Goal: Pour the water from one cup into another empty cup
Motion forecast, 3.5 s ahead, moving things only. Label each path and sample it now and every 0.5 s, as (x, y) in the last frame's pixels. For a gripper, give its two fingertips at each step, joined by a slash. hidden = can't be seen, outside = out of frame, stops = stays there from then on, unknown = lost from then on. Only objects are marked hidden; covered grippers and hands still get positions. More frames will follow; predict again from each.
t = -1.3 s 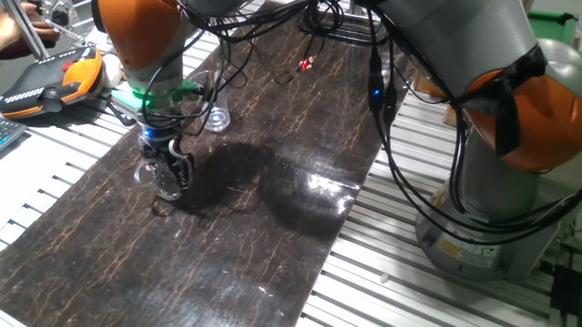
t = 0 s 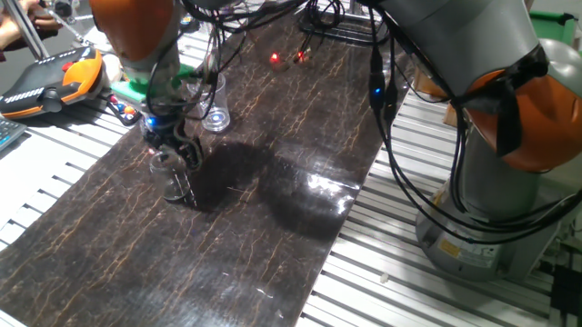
gripper: (162, 158)/(190, 172) (167, 136)/(196, 148) (174, 123)/(197, 129) (184, 109)/(192, 110) (193, 94)/(193, 94) (199, 90)/(199, 90) stops

